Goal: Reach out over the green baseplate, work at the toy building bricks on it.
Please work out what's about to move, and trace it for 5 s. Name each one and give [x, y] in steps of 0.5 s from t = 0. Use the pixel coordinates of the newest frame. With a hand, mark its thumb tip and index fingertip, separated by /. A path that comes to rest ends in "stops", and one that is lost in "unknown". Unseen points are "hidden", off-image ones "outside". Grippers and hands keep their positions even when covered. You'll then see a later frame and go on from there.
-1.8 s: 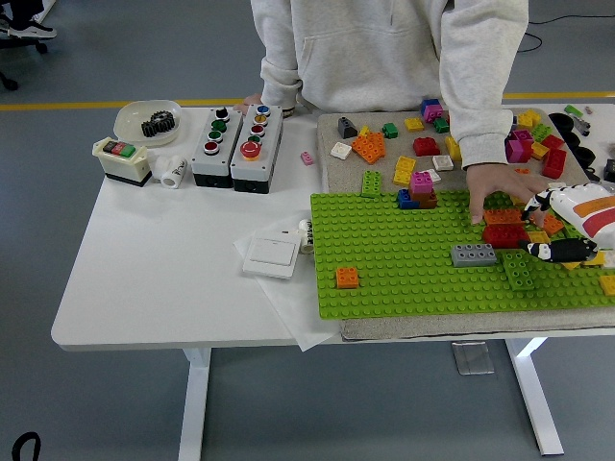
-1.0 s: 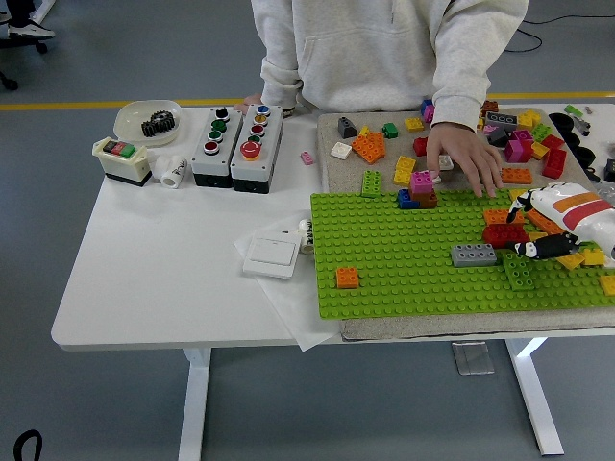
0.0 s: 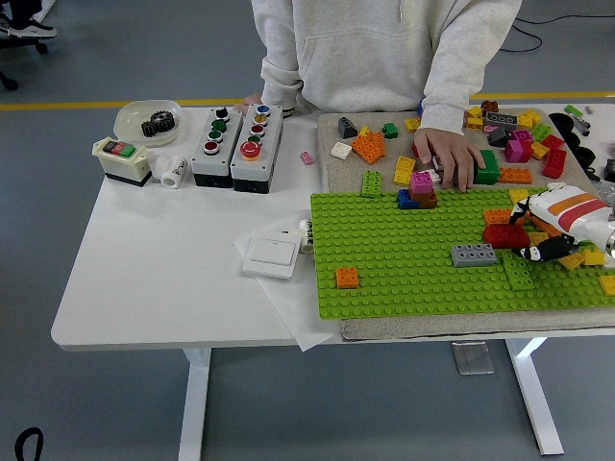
red rectangular toy brick: [505, 236] [505, 236] [505, 236] [504, 237] [506, 238] [506, 234] [504, 228] [501, 220] [490, 224] [477, 235] [476, 243]
white robot hand: [512, 251]/[510, 224] [510, 250]/[508, 224] [505, 250]/[504, 222] [504, 251]/[503, 227] [502, 250]/[505, 229] [502, 245]/[507, 226] [499, 235]/[507, 219] [497, 224]/[506, 210] [485, 231]/[492, 215] [472, 245]/[476, 225] [472, 254]/[474, 231]

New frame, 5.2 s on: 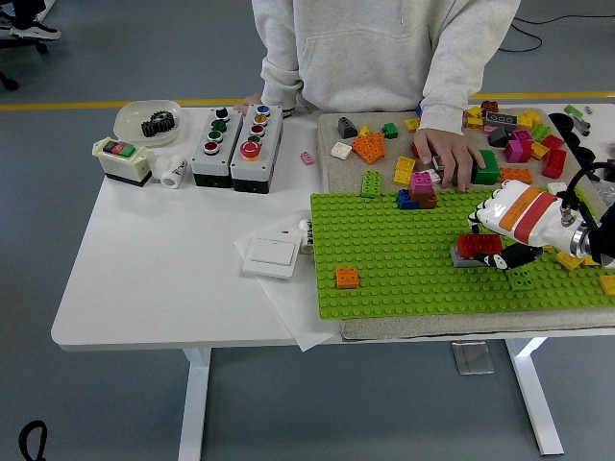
white robot hand: [475, 256]/[477, 234] [472, 260]/[473, 238] [474, 259]/[476, 237] [476, 258]/[479, 236] [477, 257]/[479, 235] [477, 258]/[479, 236] [478, 259]/[477, 236] [480, 258]/[477, 234] [485, 257]/[477, 227] [488, 248]/[480, 212] [471, 263]/[469, 230]

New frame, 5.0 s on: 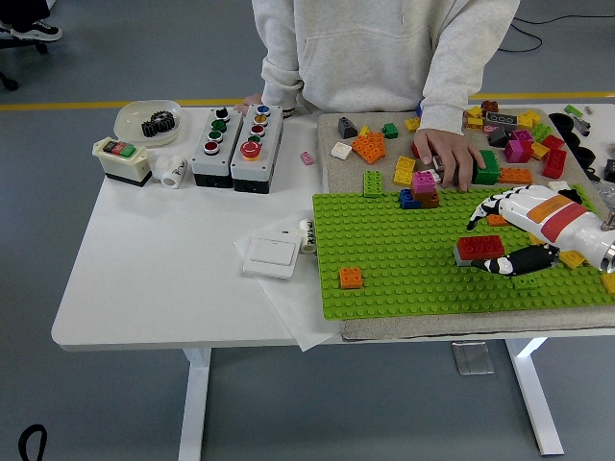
white robot hand: [471, 263]/[469, 230] [471, 285]/[467, 254] [473, 285]/[470, 256] [477, 283]/[475, 255] [477, 284]/[476, 256] [477, 284]/[476, 258] [477, 290]/[476, 263] [478, 291]/[476, 264] [479, 280]/[479, 253] [486, 262]/[486, 235] [489, 264]/[488, 229]
human hand on the right: [427, 163]/[445, 187] [427, 163]/[445, 187] [423, 163]/[445, 187] [421, 163]/[444, 187] [421, 162]/[444, 187] [421, 161]/[444, 187] [421, 163]/[444, 187] [426, 160]/[444, 187] [409, 113]/[408, 140] [365, 60]/[355, 79] outside
human hand on the left: [258, 108]/[234, 109] [258, 108]/[234, 109] [258, 108]/[234, 109] [258, 108]/[234, 109] [258, 108]/[234, 109] [258, 108]/[234, 109] [258, 108]/[234, 109] [257, 107]/[234, 109] [230, 69]/[220, 79] [191, 16]/[200, 34] outside

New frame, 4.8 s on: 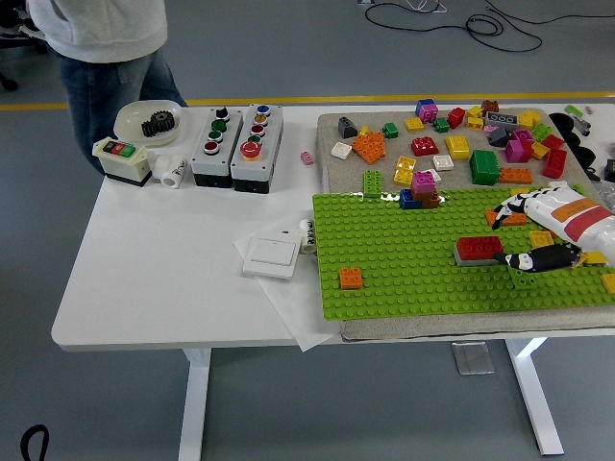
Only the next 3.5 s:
white robot hand: [493, 256]/[494, 229] [483, 275]/[479, 230] [477, 291]/[469, 234] [475, 301]/[464, 242] [475, 306]/[464, 248] stops

